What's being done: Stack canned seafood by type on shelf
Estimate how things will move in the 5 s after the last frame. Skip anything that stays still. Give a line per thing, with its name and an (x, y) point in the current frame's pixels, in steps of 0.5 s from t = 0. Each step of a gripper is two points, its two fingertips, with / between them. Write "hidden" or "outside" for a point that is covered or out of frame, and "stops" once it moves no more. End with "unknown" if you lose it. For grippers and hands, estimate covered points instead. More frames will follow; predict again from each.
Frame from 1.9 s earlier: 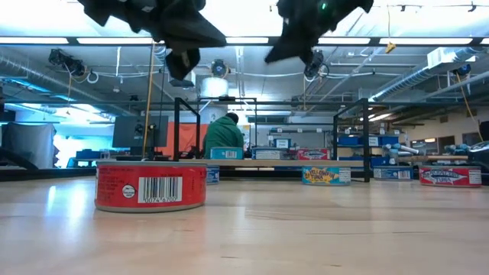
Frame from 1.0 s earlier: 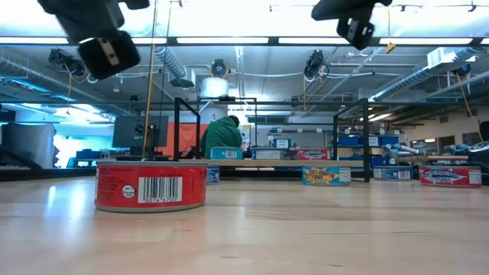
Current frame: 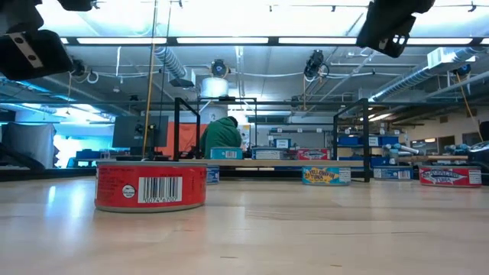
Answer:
robot's left gripper: outside outside (3, 41)/(3, 40) (3, 41)/(3, 40) (13, 43)/(13, 43) (1, 41)/(1, 40) (77, 59)/(77, 59) (154, 64)/(154, 64) (165, 108)/(165, 108) (191, 109)/(191, 109) (203, 121)/(203, 121)
robot's right gripper: (361, 45)/(360, 45) (341, 77)/(341, 78) (331, 147)/(332, 147) (337, 168)/(337, 168) (329, 119)/(330, 119) (345, 86)/(344, 86) (363, 61)/(363, 61) (379, 52)/(378, 53) (343, 34)/(343, 35) (308, 78)/(308, 79) (345, 98)/(345, 98)

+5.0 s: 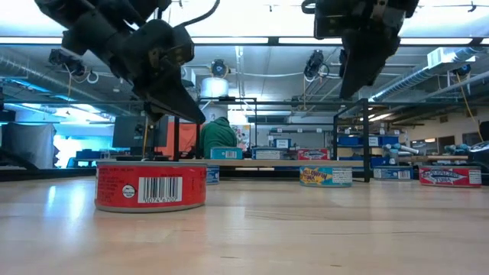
robot's left gripper: (203, 121)/(203, 121) (182, 128)/(182, 127) (195, 123)/(195, 123) (206, 117)/(206, 117) (204, 115)/(204, 115) (205, 112)/(205, 112) stops
robot's right gripper: (345, 98)/(345, 98) (337, 119)/(337, 119) (386, 112)/(386, 112) (444, 112)/(444, 112) outside outside outside outside outside outside outside

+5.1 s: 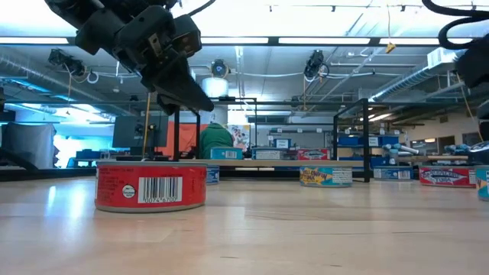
teal tuna can: (484, 183) (484, 183) (481, 184) (460, 185) (427, 184) (419, 184) (385, 184) (377, 184) (344, 183) (336, 183) (330, 173)
robot's left gripper: (213, 107)/(213, 107) (271, 103)/(271, 103) (285, 108)/(285, 108) (292, 116)/(292, 116) (296, 128)/(296, 128) (294, 130)/(295, 130) (295, 137)/(295, 137) (298, 152)/(298, 152) (329, 159)/(329, 159) (327, 167)/(327, 167) (322, 173)/(323, 173)
robot's right gripper: outside outside outside outside (436, 153)/(435, 153) (469, 154)/(469, 154) (437, 170)/(436, 170) (438, 162)/(437, 163) (394, 174)/(393, 175) (400, 165)/(400, 165) (367, 160)/(366, 161)

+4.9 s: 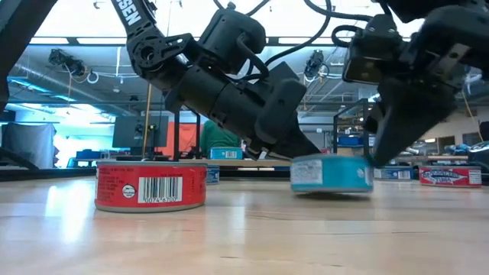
teal tuna can: (332, 174) (316, 162) (307, 155) (310, 156) (308, 156) (308, 156) (308, 156) (308, 156) (308, 156) (307, 153) (301, 140)
robot's left gripper: (323, 172)/(323, 172) (322, 176)/(322, 176) (318, 189)/(318, 189) (298, 163)/(298, 163) (260, 97)/(260, 97) (240, 83)/(243, 64) (248, 64)/(263, 29) (282, 80)/(309, 56) (273, 107)/(311, 86) (283, 128)/(320, 113) (288, 134)/(312, 125)
robot's right gripper: (374, 165)/(373, 166) (341, 134)/(341, 134) (318, 122)/(318, 123) (319, 122)/(319, 122) (335, 85)/(335, 86) (358, 73)/(358, 73) (394, 64)/(394, 65) (399, 62)/(398, 63) (399, 63)/(399, 64) (401, 66)/(401, 67) (402, 67)/(401, 67)

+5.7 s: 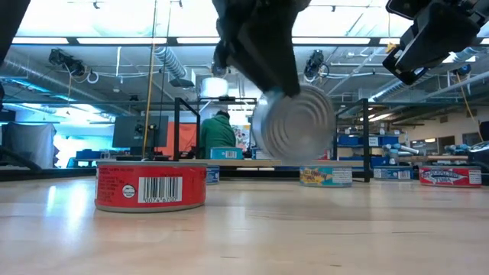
teal tuna can: (294, 124) (269, 129) (243, 134) (221, 140) (214, 150) (214, 152) (215, 152) (219, 152) (224, 152) stops
robot's left gripper: (282, 99)/(292, 93) (228, 72)/(234, 73) (224, 103)/(228, 108) (218, 130)/(222, 136) (218, 139)/(221, 144) (222, 143)/(224, 145) (225, 140)/(226, 140) (229, 149)/(229, 149) (235, 140)/(235, 140) (237, 119)/(237, 119) (223, 141)/(223, 141)
robot's right gripper: (402, 67)/(401, 67) (395, 68)/(394, 68) (389, 70)/(388, 71) (382, 73)/(382, 73) (380, 74)/(380, 74) (381, 74)/(381, 74) (387, 79)/(386, 79) (385, 80)/(384, 80) (383, 81)/(382, 81) (368, 67)/(368, 68) (360, 58)/(360, 58)

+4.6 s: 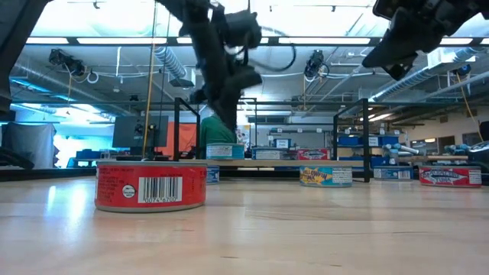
robot's left gripper: (233, 131)/(234, 131) (222, 142)/(222, 142) (221, 146)/(222, 146) (224, 147)/(224, 147) (227, 145)/(227, 145) (236, 140)/(236, 140) (227, 147)/(227, 147) (235, 133)/(235, 133) (279, 103)/(279, 103) (293, 79)/(293, 79) (267, 39)/(267, 39)
robot's right gripper: (365, 64)/(364, 65) (359, 59)/(359, 59) (357, 59)/(357, 59) (356, 58)/(356, 58) (354, 53)/(354, 54) (354, 54)/(354, 54) (354, 54)/(354, 54) (352, 54)/(352, 55) (349, 51)/(349, 51) (323, 47)/(323, 47) (296, 58)/(296, 58)

